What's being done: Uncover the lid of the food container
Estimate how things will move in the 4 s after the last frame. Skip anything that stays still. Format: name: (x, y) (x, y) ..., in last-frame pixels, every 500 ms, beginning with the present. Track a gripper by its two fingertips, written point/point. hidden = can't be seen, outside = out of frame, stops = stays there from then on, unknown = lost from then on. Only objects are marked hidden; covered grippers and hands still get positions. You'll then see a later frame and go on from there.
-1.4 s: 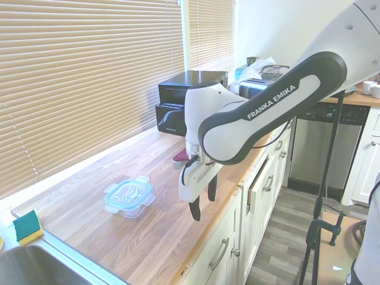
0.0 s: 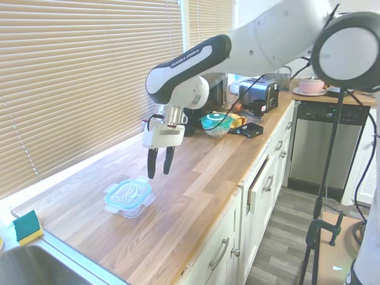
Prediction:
robot gripper: (151, 178)/(166, 174) (142, 178)/(155, 175) (134, 180)/(147, 177) (131, 182)/(144, 179) (132, 182)/(142, 179) (137, 181)/(144, 178) (137, 179)/(141, 177) (135, 177)/(138, 175) (126, 173)/(129, 171)

